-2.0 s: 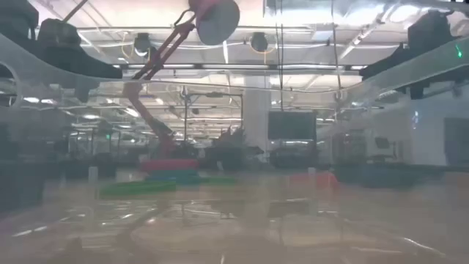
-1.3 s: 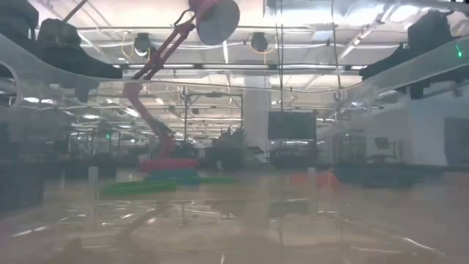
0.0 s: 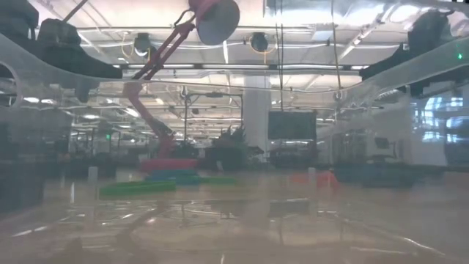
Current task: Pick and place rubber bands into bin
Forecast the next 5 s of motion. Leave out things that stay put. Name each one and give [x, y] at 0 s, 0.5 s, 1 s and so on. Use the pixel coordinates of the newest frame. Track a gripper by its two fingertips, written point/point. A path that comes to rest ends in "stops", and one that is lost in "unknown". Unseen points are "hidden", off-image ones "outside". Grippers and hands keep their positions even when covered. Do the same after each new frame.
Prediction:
wide black rubber band: [16, 186] [16, 186] [16, 186] [16, 186] [16, 186] [16, 186] [16, 186] [16, 186] [16, 186] [16, 186] [14, 173]
robot's left gripper: [124, 75]/[123, 72] [124, 74]/[123, 72] [125, 73]/[124, 70] [125, 73]/[124, 70] [122, 44]/[121, 41] [145, 5]/[143, 1] [170, 25]/[164, 9] [102, 47]/[88, 32] [41, 131]/[13, 130] [22, 190]/outside [19, 197]/[14, 197]

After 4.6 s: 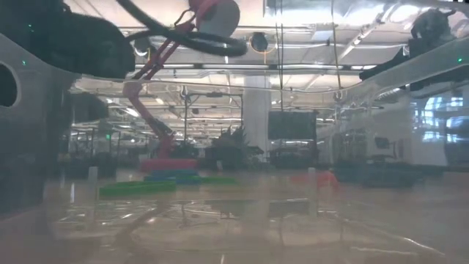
wide black rubber band: [16, 186] [14, 169] [12, 152] hidden hidden hidden hidden [293, 136] [333, 149] [387, 182] [385, 181]
robot's left gripper: [24, 196]/outside [18, 197]/[16, 197] [73, 52]/[72, 52] outside outside outside outside [263, 76]/[264, 72] [274, 76]/[278, 66] [270, 80]/[286, 42] outside

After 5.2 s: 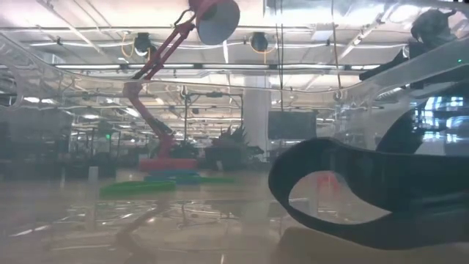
robot's left gripper: outside [147, 53]/[163, 40] [154, 114]/[174, 110] [173, 114]/[195, 108] [163, 124]/[183, 120] [164, 145]/[184, 142] [157, 161]/[178, 156] [148, 164]/[167, 161] [136, 190]/[155, 188] [121, 191]/[139, 191] [104, 194]/[115, 197]

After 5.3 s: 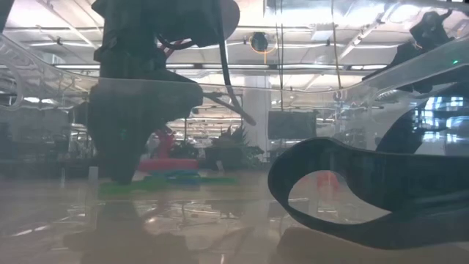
green rubber band: [135, 186] [136, 132] hidden hidden hidden [143, 82] [152, 140] [160, 169] [170, 192] [176, 198] [181, 203]
robot's left gripper: [104, 197]/[106, 198] [143, 130]/[144, 130] outside outside outside [163, 110]/[163, 110] [175, 114]/[176, 110] [176, 115]/[180, 107] [199, 81]/[210, 53] outside [117, 34]/[116, 25]

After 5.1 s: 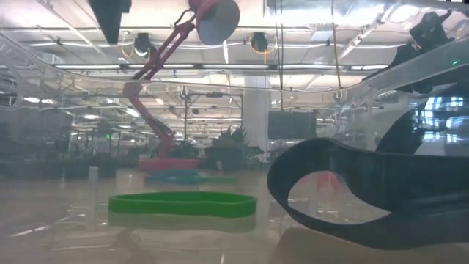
black rubber band: [73, 169] [73, 169] [73, 169] [73, 169] [73, 169] [78, 158] [86, 140] [116, 50] hidden hidden hidden
robot's left gripper: [113, 45]/[112, 40] [81, 95]/[82, 95] [85, 138]/[85, 138] [91, 162]/[90, 162] [85, 185]/[82, 187] [84, 186]/[83, 186] [98, 134]/[98, 134] outside outside outside outside

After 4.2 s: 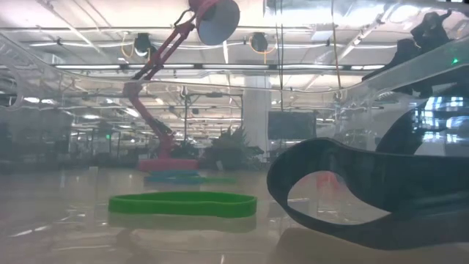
wide black rubber band: [385, 181] [384, 182] [383, 183] [383, 183] [384, 184] [381, 176] [385, 176] [395, 182] stops
black rubber band: hidden hidden hidden [242, 126] [242, 154] [240, 166] [242, 172] [245, 179] stops
robot's left gripper: outside outside outside [307, 63]/[311, 55] [260, 133]/[267, 123] [254, 145]/[280, 109] outside outside outside [113, 47]/[100, 26] [112, 59]/[100, 39]
robot's right gripper: [370, 85]/[375, 88] [370, 85]/[375, 88] [370, 85]/[375, 88] [370, 88]/[375, 90] [370, 88]/[375, 90] [370, 88]/[375, 91] [367, 77]/[370, 80] [362, 44]/[363, 46] [318, 29]/[317, 30] [315, 111]/[313, 111] [331, 176]/[328, 172]

